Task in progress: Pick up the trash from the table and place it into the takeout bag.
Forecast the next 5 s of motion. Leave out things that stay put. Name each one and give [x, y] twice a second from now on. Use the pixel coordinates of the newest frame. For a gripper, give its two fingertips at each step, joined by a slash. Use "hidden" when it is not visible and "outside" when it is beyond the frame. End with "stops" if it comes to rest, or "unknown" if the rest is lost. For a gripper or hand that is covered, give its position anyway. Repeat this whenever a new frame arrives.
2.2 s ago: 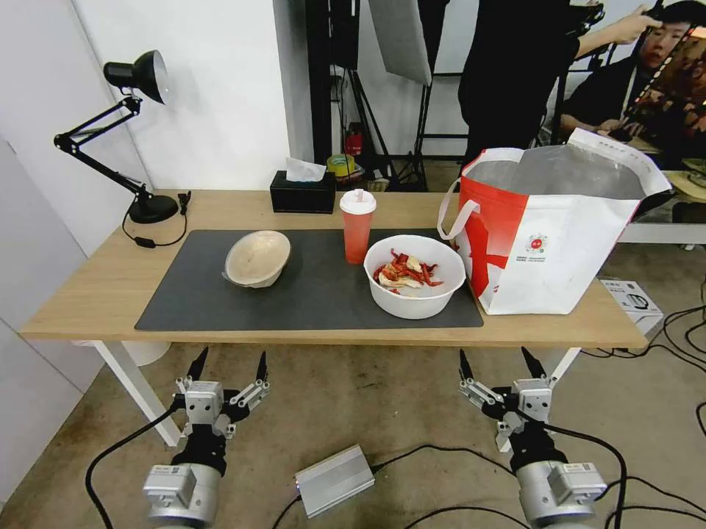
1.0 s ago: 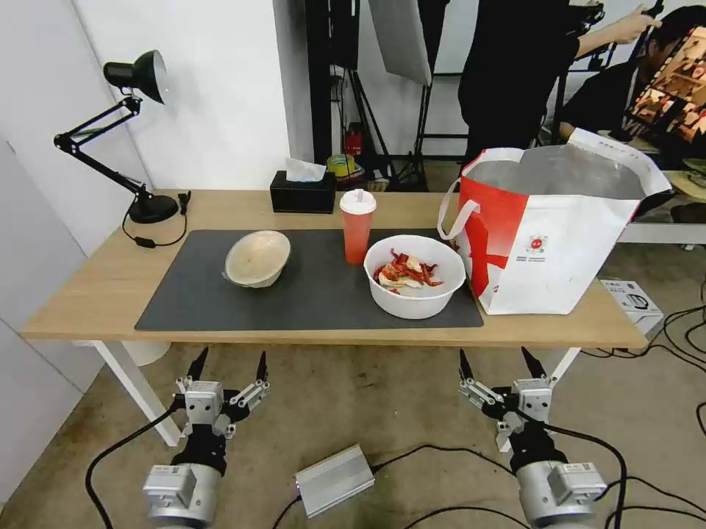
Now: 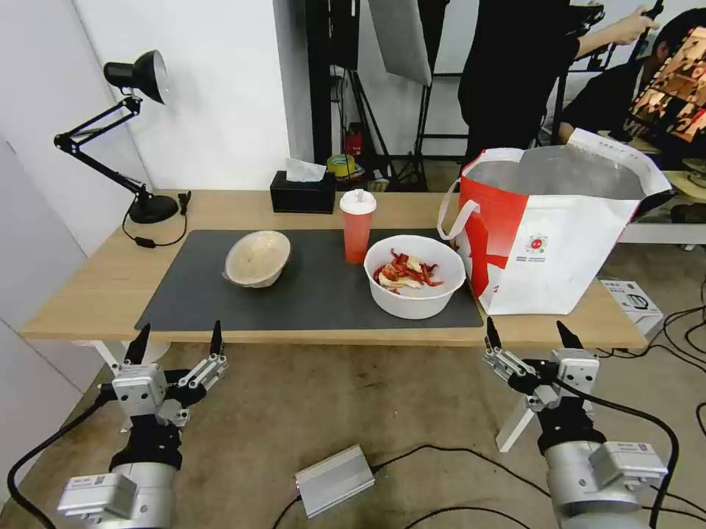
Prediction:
robot's left gripper: [146, 330]/[219, 325] [149, 329]/[221, 324] [147, 325]/[220, 322] [142, 326]/[216, 322] [133, 327]/[208, 323] [124, 329]/[200, 323] [121, 330]/[198, 323] [117, 333]/[194, 325] stops
robot's right gripper: [559, 324]/[490, 320] [548, 317]/[481, 315] [523, 300]/[462, 305] [480, 271]/[428, 285] [455, 252]/[408, 268] [431, 245]/[388, 260] [403, 240]/[364, 256] [374, 244]/[337, 263] [380, 253]/[342, 269] [379, 262]/[341, 276] [386, 270]/[348, 283]

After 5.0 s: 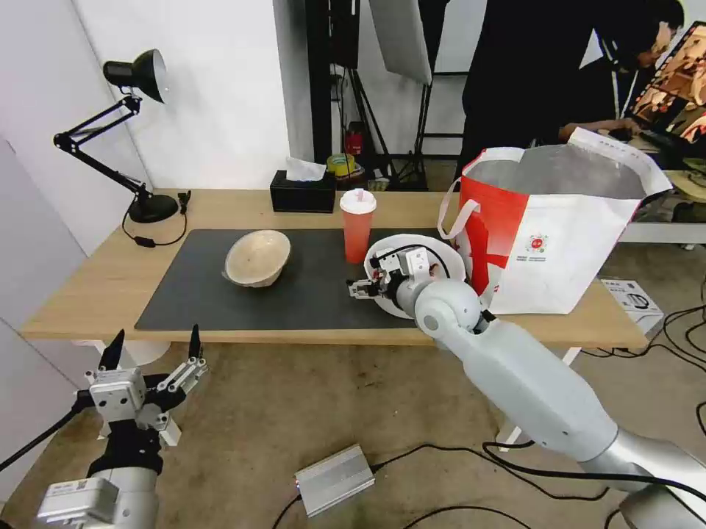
white takeout bowl with food scraps: [415, 276] [413, 274] [412, 273] [411, 273] [410, 273] [408, 272] [406, 271] [404, 269] [392, 259] [381, 249] [380, 213]
robot's right gripper: [386, 270]/[348, 283] [385, 276]/[346, 288] [382, 276]/[350, 287] [370, 276]/[357, 280] [367, 280]/[366, 280] [368, 274]/[368, 274] [367, 265]/[367, 265] [356, 264]/[356, 264] [339, 261]/[339, 261] [328, 253]/[328, 253] [322, 211]/[322, 211]

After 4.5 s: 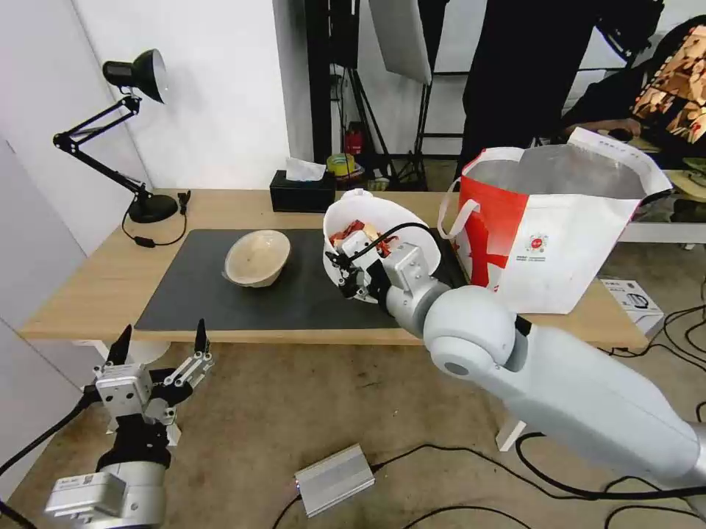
white takeout bowl with food scraps: [381, 249] [380, 213] [379, 177] [398, 143] [438, 113] [491, 107] [534, 117] [555, 131] [562, 144] [563, 155] [555, 164]
robot's right gripper: [328, 253]/[328, 253] [322, 211]/[322, 211] [322, 172]/[322, 172] [346, 134]/[346, 135] [393, 98]/[393, 98] [459, 92]/[459, 92] [494, 101]/[494, 102] [513, 119]/[512, 119] [520, 136]/[519, 136] [524, 139]/[524, 139] [512, 154]/[512, 155]

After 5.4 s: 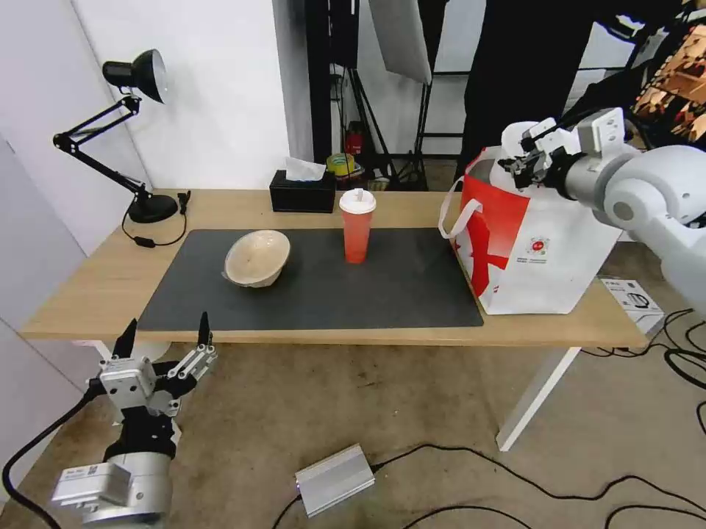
white takeout bowl with food scraps: [548, 173] [537, 185] [532, 194] hidden hidden hidden hidden hidden hidden hidden hidden
robot's right gripper: [504, 158]/[504, 158] [492, 176]/[491, 176] [496, 177]/[491, 179] [509, 167]/[480, 182] [520, 150]/[473, 173] [529, 111]/[475, 138] [489, 90]/[434, 113] [439, 130]/[388, 149] [419, 196]/[372, 213] [436, 234]/[386, 252] [475, 263]/[418, 280]

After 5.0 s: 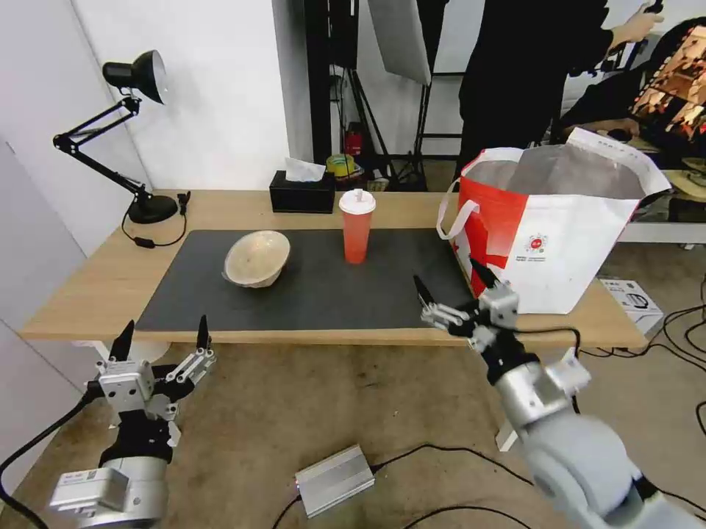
robot's left gripper: [130, 326]/[205, 319] [134, 326]/[210, 320] [135, 323]/[211, 319] [148, 320]/[224, 318] [159, 324]/[233, 324] [152, 323]/[228, 322] [151, 323]/[227, 321] [147, 327]/[223, 324] [143, 328]/[219, 324] stops
robot's right gripper: [475, 263]/[418, 280] [492, 304]/[432, 313] [514, 309]/[446, 316] [552, 306]/[480, 310] [537, 318]/[470, 323] [540, 317]/[472, 321] [535, 309]/[469, 314] [503, 282]/[445, 290] [481, 263]/[429, 273] [452, 248]/[406, 257] [420, 245]/[378, 254]

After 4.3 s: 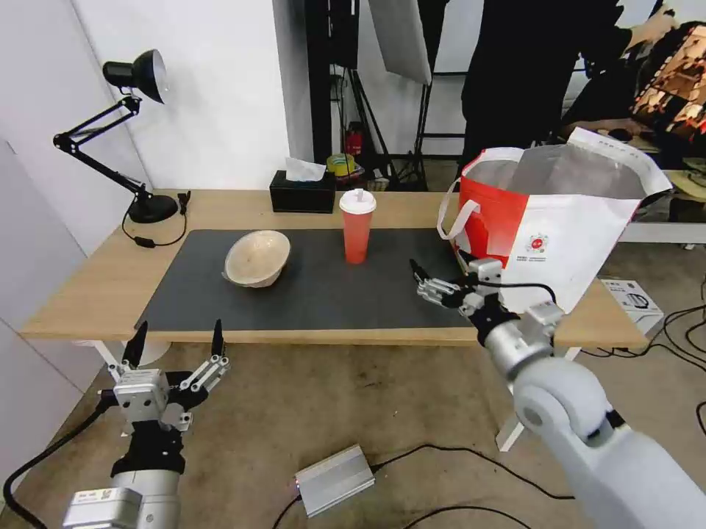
robot's right gripper: [460, 252]/[413, 262] [435, 244]/[391, 253] [400, 242]/[359, 252] [386, 234]/[346, 244] [392, 228]/[354, 236] [390, 229]/[353, 235] [380, 228]/[344, 232] [377, 226]/[341, 228] [375, 220]/[340, 221] [369, 218]/[347, 218] [369, 218]/[348, 218]

